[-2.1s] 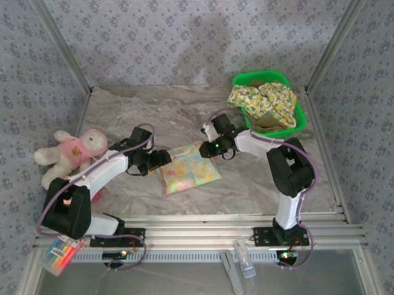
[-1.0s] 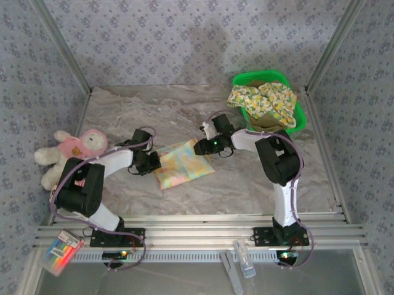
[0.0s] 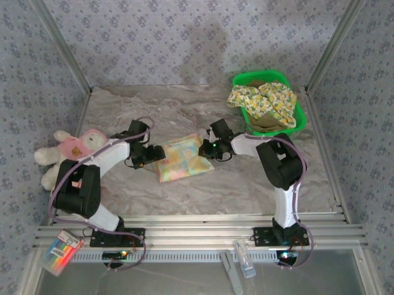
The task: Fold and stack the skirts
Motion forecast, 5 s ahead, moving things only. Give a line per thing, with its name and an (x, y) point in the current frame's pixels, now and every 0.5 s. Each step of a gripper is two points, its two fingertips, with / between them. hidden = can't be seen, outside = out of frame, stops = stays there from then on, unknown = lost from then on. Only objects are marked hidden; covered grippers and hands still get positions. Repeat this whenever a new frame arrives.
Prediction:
pastel floral skirt: (183, 159) (183, 157) (174, 150) (151, 131) (140, 120) (142, 118) (142, 119) (140, 120) (135, 120) (131, 120) (128, 120)
lemon print skirt: (267, 102) (267, 102) (267, 102) (267, 102) (267, 102) (267, 102) (267, 102) (266, 101) (266, 101) (261, 104) (223, 126)
robot's left gripper: (146, 164)/(162, 158) (153, 168)/(157, 166) (152, 151)/(152, 151) (122, 123)/(122, 123) (118, 117)/(118, 117) (117, 118)/(120, 117) (115, 117)/(133, 109) (143, 124)/(159, 115) (130, 126)/(146, 119) (133, 119)/(150, 113) (134, 116)/(152, 108)
robot's right gripper: (200, 155)/(200, 155) (199, 154)/(200, 154) (202, 139)/(215, 145) (226, 126)/(244, 134) (236, 126)/(254, 135) (253, 126)/(274, 132) (269, 107)/(290, 110) (272, 109)/(280, 110) (282, 105)/(283, 105) (275, 85)/(275, 85) (199, 133)/(210, 128)

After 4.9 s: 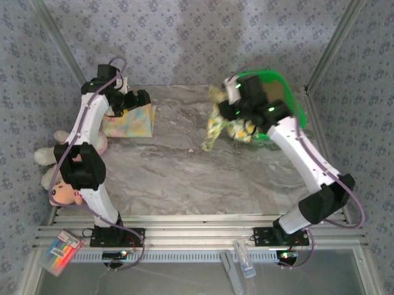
lemon print skirt: (229, 120) (207, 146) (207, 143) (207, 127) (208, 111) (210, 116) (211, 129) (208, 133) (203, 125) (197, 121) (191, 140)
robot's left gripper: (130, 111)/(148, 103) (154, 135)/(173, 128) (175, 165)/(195, 166) (184, 182)/(190, 182) (174, 107)/(175, 107) (174, 99)/(174, 99) (169, 121)/(170, 121) (172, 127)/(173, 127) (164, 103)/(165, 103) (165, 146)/(175, 154) (147, 164)/(169, 163)
robot's right gripper: (221, 108)/(228, 106) (212, 142)/(233, 140) (220, 143)/(238, 148) (207, 139)/(214, 139) (222, 100)/(222, 100) (231, 94)/(231, 94) (227, 113)/(227, 113) (222, 119)/(222, 119) (215, 94)/(215, 94) (212, 142)/(221, 139) (218, 152)/(239, 150)

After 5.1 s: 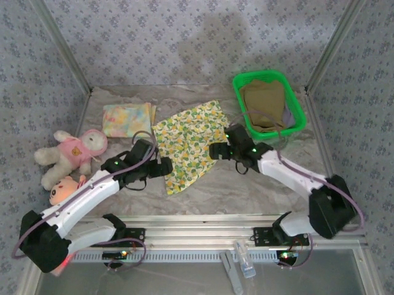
lemon print skirt: (190, 143) (190, 143) (190, 143) (191, 144) (198, 149) (206, 157) (207, 157) (206, 159) stops
robot's left gripper: (146, 171)/(168, 166) (142, 186)/(160, 173) (138, 190)/(155, 176) (140, 191)/(158, 178) (155, 194)/(174, 185) (162, 204)/(180, 199) (171, 199)/(185, 194) (176, 204)/(186, 200) (177, 208)/(181, 208) (169, 169)/(189, 163) (183, 138)/(202, 133)
robot's right gripper: (214, 149)/(235, 148) (182, 133)/(197, 132) (188, 137)/(192, 136) (201, 137)/(201, 137) (244, 170)/(244, 170) (253, 188)/(255, 189) (251, 187)/(252, 188) (250, 187)/(252, 188) (253, 191)/(258, 194) (233, 177)/(246, 182) (226, 202)/(245, 204)

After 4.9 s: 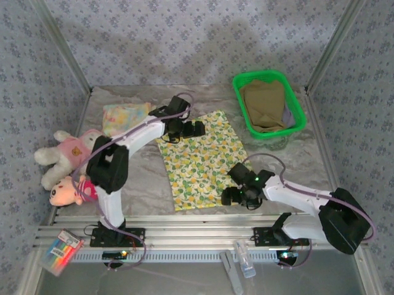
lemon print skirt: (204, 162) (209, 156) (208, 154) (208, 154) (208, 154) (208, 154) (208, 154) (208, 154) (207, 153) (196, 145) (195, 138)
robot's left gripper: (182, 137)/(201, 133) (192, 129)/(209, 124) (185, 129)/(202, 124) (168, 158)/(185, 148) (156, 193)/(173, 179) (160, 204)/(174, 190) (166, 197)/(174, 189) (168, 195)/(172, 191) (170, 189)/(170, 188) (152, 170)/(152, 170) (148, 133)/(148, 133)
robot's right gripper: (226, 202)/(245, 203) (220, 200)/(238, 202) (226, 185)/(243, 191) (248, 188)/(256, 199) (249, 188)/(255, 197) (253, 192)/(254, 193) (252, 188)/(252, 188) (252, 187)/(252, 188) (251, 188)/(252, 188) (244, 149)/(244, 149) (231, 107)/(231, 108)

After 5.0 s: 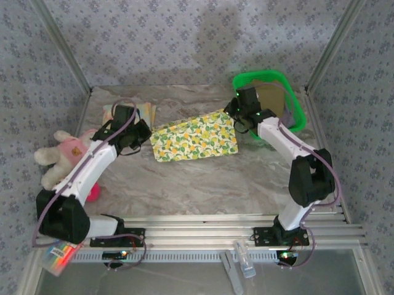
lemon print skirt: (195, 138) (196, 135) (196, 136) (199, 144) (202, 152) (206, 162) (205, 162) stops
robot's left gripper: (148, 134)/(148, 134) (150, 129)/(150, 129) (147, 134)/(159, 124) (164, 136)/(181, 126) (174, 145)/(191, 137) (173, 162)/(192, 154) (173, 153)/(191, 145) (173, 154)/(191, 146) (172, 152)/(190, 145) (167, 150)/(186, 143) (174, 168)/(192, 157)
robot's right gripper: (231, 108)/(231, 108) (230, 105)/(230, 105) (219, 102)/(229, 108) (203, 113)/(220, 121) (203, 134)/(220, 140) (211, 154)/(229, 160) (197, 140)/(214, 145) (194, 130)/(209, 135) (202, 126)/(216, 133) (215, 128)/(231, 136) (213, 159)/(229, 168)

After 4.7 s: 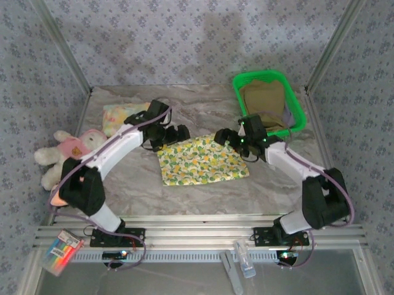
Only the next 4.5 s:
lemon print skirt: (203, 160) (203, 160) (203, 159) (203, 159) (202, 158) (200, 157) (199, 156) (193, 159) (189, 158) (195, 158)
robot's left gripper: (167, 147)/(186, 139) (177, 167)/(194, 156) (177, 170)/(194, 160) (175, 162)/(193, 153) (149, 165)/(165, 155) (157, 170)/(168, 164) (162, 170)/(170, 165) (161, 165)/(161, 165) (153, 158)/(154, 158) (184, 157)/(184, 157)
robot's right gripper: (216, 139)/(233, 147) (206, 161)/(222, 169) (208, 164)/(224, 173) (225, 162)/(242, 170) (229, 160)/(229, 160) (229, 163)/(229, 163) (229, 163)/(229, 163) (226, 165)/(226, 165) (216, 171)/(216, 171) (214, 170)/(214, 170)

